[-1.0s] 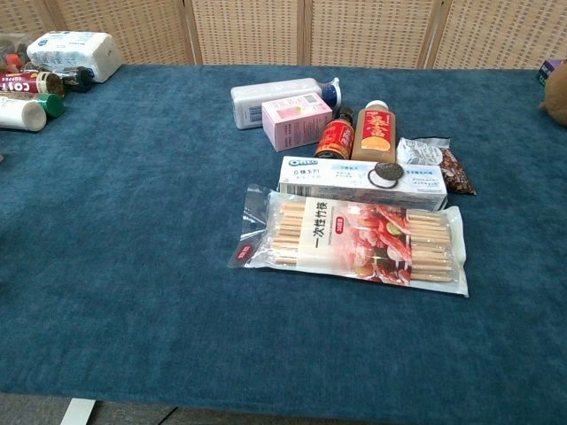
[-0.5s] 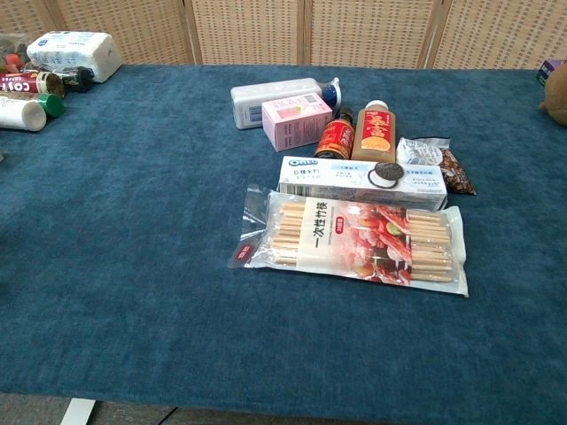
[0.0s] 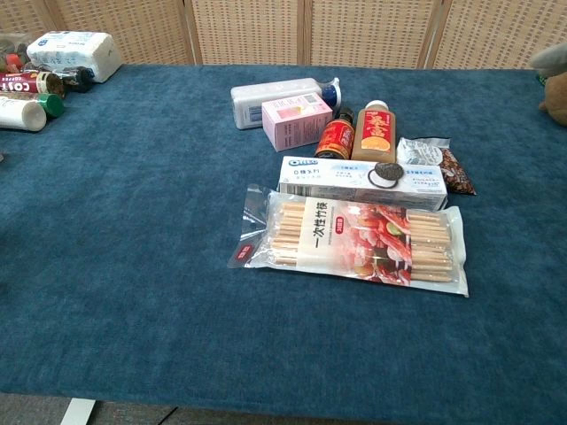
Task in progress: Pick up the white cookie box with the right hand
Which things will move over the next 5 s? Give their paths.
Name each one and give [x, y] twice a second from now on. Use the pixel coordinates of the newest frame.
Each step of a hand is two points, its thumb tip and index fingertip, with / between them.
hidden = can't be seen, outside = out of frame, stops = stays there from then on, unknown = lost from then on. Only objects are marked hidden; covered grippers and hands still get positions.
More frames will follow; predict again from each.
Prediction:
white Oreo cookie box: [362, 183] [362, 183] [362, 183] [362, 183] [362, 183] [362, 183] [362, 183] [362, 183] [366, 181] [382, 172] [394, 109]
white and brown snack bag: [434, 165] [434, 165] [434, 165] [434, 165] [459, 159] [481, 154] [485, 153] stops
right robot hand: [565, 180]/[531, 62] [464, 215]/[402, 102] [436, 224]/[377, 135] [422, 222]/[373, 149] [454, 211]/[416, 150] [471, 193]/[436, 128] [449, 205]/[419, 134] [440, 217]/[408, 143] [428, 208]/[402, 141] [439, 185]/[430, 141] [458, 117]/[457, 75]

